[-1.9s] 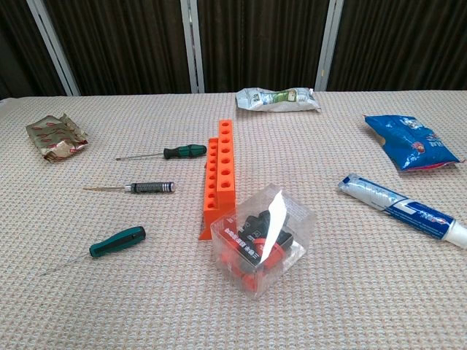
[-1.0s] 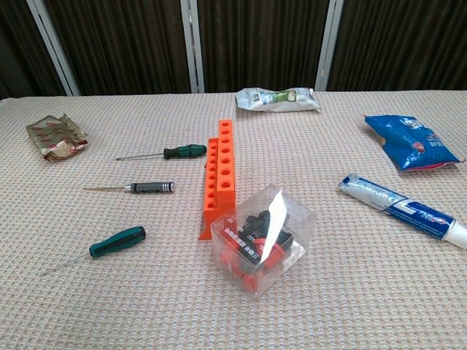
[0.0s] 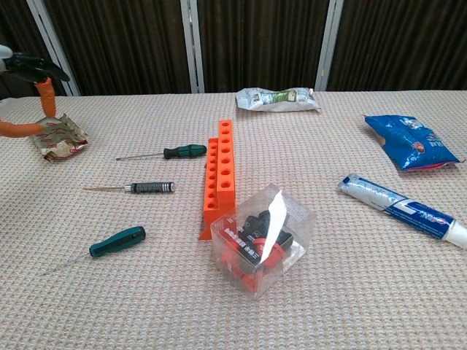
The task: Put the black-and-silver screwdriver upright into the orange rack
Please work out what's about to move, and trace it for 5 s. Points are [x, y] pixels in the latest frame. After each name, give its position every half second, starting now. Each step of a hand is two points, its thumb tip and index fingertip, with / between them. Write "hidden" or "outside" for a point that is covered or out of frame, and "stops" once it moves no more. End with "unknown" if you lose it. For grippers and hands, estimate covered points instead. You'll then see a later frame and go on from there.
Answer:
black-and-silver screwdriver: [137, 188] [137, 188] [137, 188] [137, 188] [137, 188] [135, 190] [136, 190] [138, 148] [180, 78] [225, 40] [239, 70]
robot hand with orange fingertips: [41, 128]/[51, 115] [106, 150]/[111, 135] [155, 167]/[155, 159] [162, 179]/[162, 171] [166, 188]/[164, 180] [164, 192]/[163, 183] [164, 190]/[163, 182] [153, 128]/[150, 121] [189, 48]/[188, 45] [233, 0]/[233, 0] [247, 29]/[239, 22]

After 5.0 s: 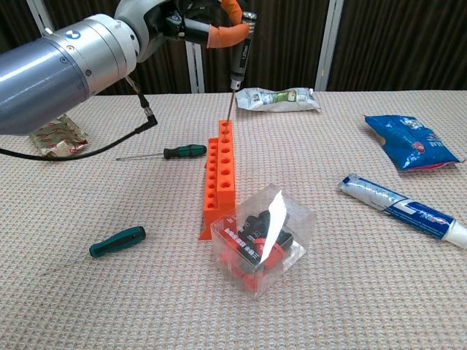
black-and-silver screwdriver: [239, 70] [252, 81] [240, 79] [232, 78] [231, 82] [231, 93] [228, 111] [226, 128] [227, 137] [227, 144] [226, 144]
robot hand with orange fingertips: [247, 29]/[239, 22] [259, 40]/[251, 34] [244, 39]/[236, 33] [235, 38]/[226, 32] [234, 42]/[225, 37] [233, 55]/[225, 50] [229, 74]/[222, 68] [225, 95]/[221, 88] [227, 107]/[223, 100] [224, 115]/[221, 107] [223, 116]/[219, 108]

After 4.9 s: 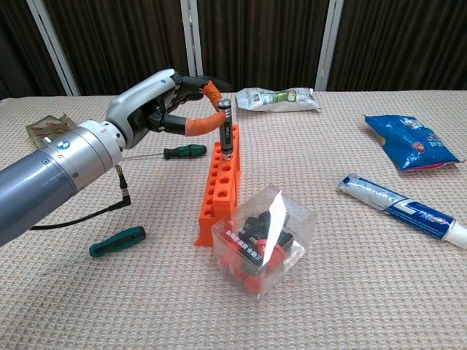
robot hand with orange fingertips: [223, 116]/[220, 108] [220, 115]/[216, 107] [218, 117]/[214, 111] [218, 122]/[211, 119] [212, 107]/[213, 90] [197, 49]/[217, 41] [201, 17]/[235, 39] [228, 34]/[267, 63] [248, 56]/[286, 83] [238, 63]/[275, 87] [225, 67]/[262, 93]

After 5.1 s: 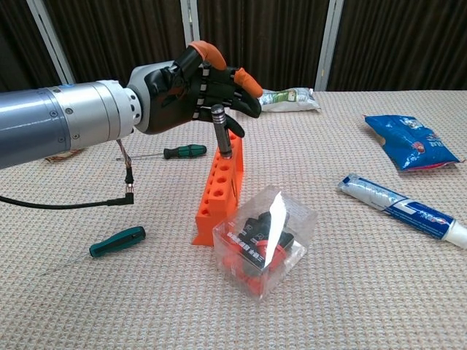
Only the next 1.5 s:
robot hand with orange fingertips: [223, 68]/[260, 94] [221, 64]/[258, 91] [206, 27]/[244, 52] [196, 0]/[233, 25]

